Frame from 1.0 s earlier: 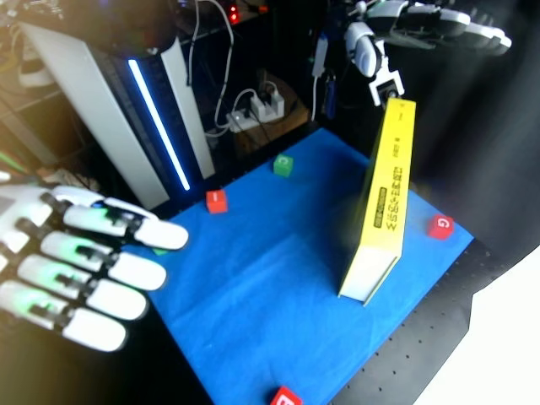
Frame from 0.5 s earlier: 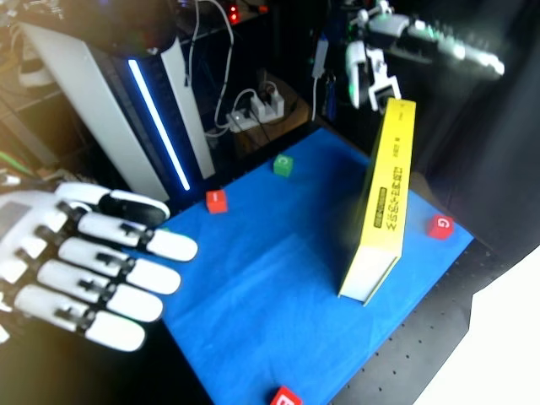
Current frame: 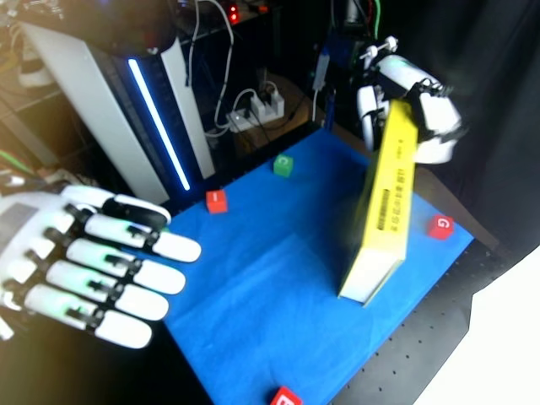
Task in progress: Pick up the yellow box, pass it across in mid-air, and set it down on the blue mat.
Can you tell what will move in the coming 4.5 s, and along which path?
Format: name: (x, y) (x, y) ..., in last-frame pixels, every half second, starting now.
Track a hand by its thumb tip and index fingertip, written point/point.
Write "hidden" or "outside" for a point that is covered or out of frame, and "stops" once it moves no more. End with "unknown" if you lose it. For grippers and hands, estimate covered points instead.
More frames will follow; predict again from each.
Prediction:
yellow box: (382, 202) (354, 192) (305, 194) (282, 198) (276, 204) (271, 210) (244, 242) (233, 268) (242, 267) (242, 267)
left robot hand: (167, 220)/(198, 251) (165, 223)/(202, 237) (211, 187)/(275, 187) (225, 177)/(291, 178) (216, 185)/(270, 196) (208, 193)/(250, 215) (159, 231)/(192, 265) (154, 253)/(175, 305) (178, 253)/(225, 305) (180, 249)/(227, 301)
right robot hand: (370, 149)/(418, 155) (346, 138)/(386, 143) (318, 126)/(357, 141) (309, 119)/(359, 128) (312, 117)/(381, 109) (315, 115)/(403, 90) (362, 103)/(502, 72) (373, 108)/(502, 70) stops

